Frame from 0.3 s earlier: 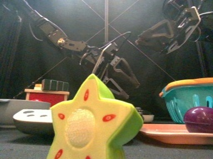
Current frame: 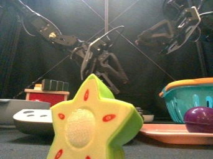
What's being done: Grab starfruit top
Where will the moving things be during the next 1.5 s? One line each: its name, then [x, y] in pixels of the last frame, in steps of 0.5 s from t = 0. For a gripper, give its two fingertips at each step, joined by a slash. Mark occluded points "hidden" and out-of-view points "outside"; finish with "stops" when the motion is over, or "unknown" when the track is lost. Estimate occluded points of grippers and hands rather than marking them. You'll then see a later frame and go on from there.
left gripper: [126, 82]/[118, 93] [100, 74]/[90, 81] [98, 85]/[90, 89] [97, 95]/[90, 97]

